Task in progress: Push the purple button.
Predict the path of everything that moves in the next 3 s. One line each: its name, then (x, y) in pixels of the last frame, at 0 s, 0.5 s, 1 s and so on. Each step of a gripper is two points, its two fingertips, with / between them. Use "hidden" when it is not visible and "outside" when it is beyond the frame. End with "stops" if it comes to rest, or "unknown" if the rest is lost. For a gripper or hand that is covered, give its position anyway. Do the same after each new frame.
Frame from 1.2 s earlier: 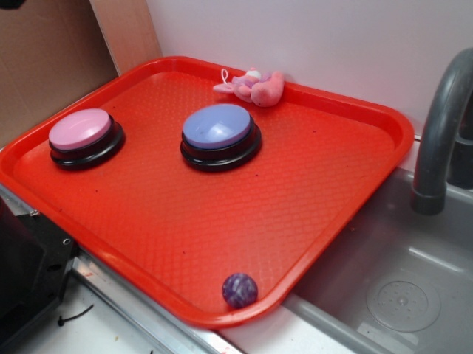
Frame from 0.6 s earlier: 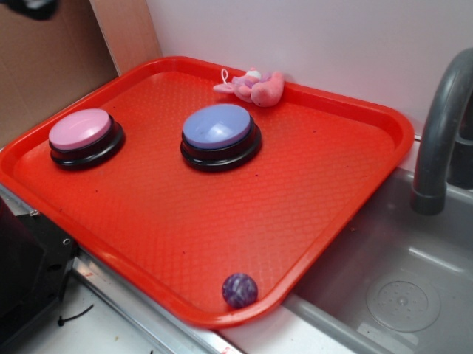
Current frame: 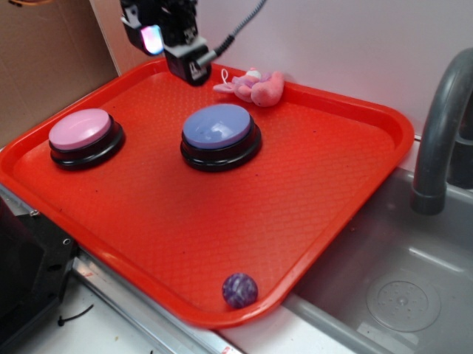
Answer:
robot's right gripper: (163, 58)/(198, 80) (191, 91)/(225, 113) (200, 108)/(232, 129) (194, 104)/(227, 125) (185, 86)/(219, 104) (177, 77)/(213, 94) (173, 67)/(209, 83)

